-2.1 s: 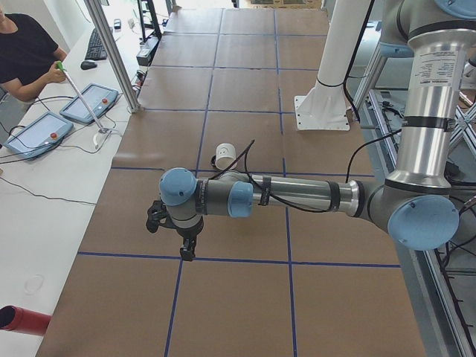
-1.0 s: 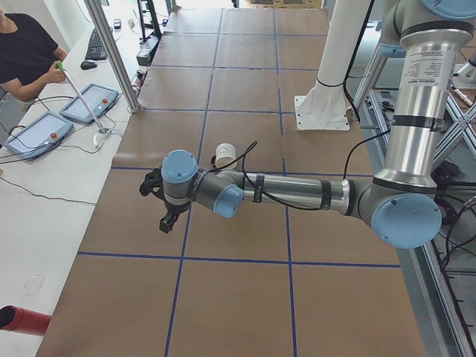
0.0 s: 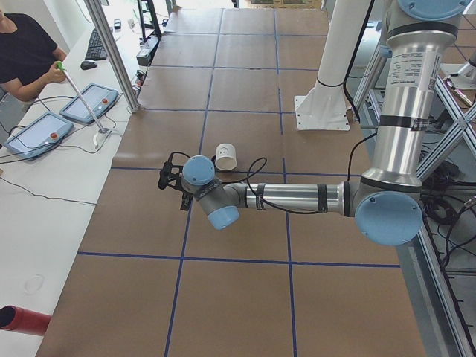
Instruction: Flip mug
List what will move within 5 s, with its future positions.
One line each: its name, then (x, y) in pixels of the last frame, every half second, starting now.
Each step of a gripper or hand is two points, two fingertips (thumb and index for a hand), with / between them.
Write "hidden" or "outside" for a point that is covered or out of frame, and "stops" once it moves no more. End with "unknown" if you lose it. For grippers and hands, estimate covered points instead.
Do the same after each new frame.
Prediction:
white mug with black handle: (225, 156) (225, 156) (225, 156) (225, 156) (225, 154) (225, 153) (224, 151) (223, 149) (222, 141) (220, 125) (218, 109)
robot's left gripper: (185, 203)/(191, 180) (197, 190)/(200, 168) (206, 180)/(207, 158) (213, 171)/(213, 151) (226, 163)/(225, 144) (227, 163)/(226, 144) (223, 157)/(222, 138) (222, 152)/(221, 139) (224, 135)/(224, 134) (225, 111)/(224, 110) (217, 96)/(217, 95)

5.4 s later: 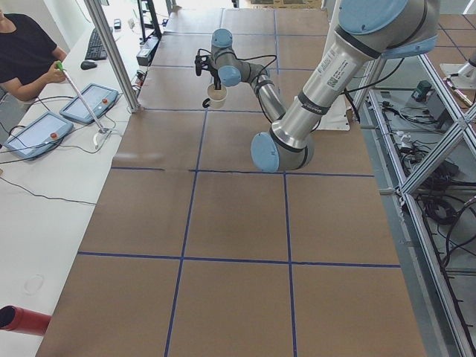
white mug with black handle: (216, 97) (219, 97) (222, 98) (224, 101) (227, 103) stops
robot's left gripper: (216, 89)/(216, 89) (221, 89)/(221, 88) (225, 94)/(225, 94) (227, 98)/(227, 98) (230, 99)/(230, 98) (231, 101)/(232, 99) (228, 98)/(232, 88) (217, 93)/(221, 82) (201, 104)/(208, 93) (184, 136)/(194, 123) (184, 194)/(196, 178)

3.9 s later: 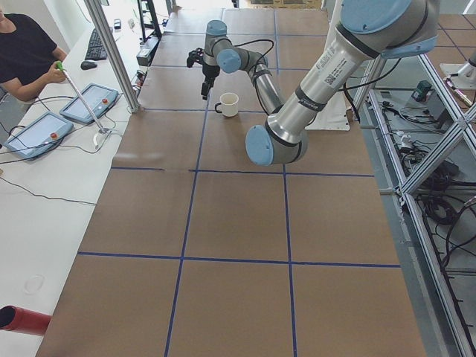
human hand: (59, 64)/(64, 72) (59, 64)/(64, 72) (59, 64)/(64, 72) (59, 64)/(64, 72) (58, 63)/(64, 72) (57, 62)/(63, 71) (56, 60)/(63, 70) (54, 59)/(62, 69) (51, 58)/(59, 68) stops
robot's left gripper: (205, 100)/(211, 89) (187, 126)/(196, 114) (182, 178)/(193, 162) (189, 235)/(201, 214) (193, 249)/(202, 225) (200, 259)/(206, 233) (204, 262)/(208, 236) (204, 262)/(208, 235) (203, 260)/(208, 234) (203, 261)/(209, 234) (207, 262)/(212, 236)

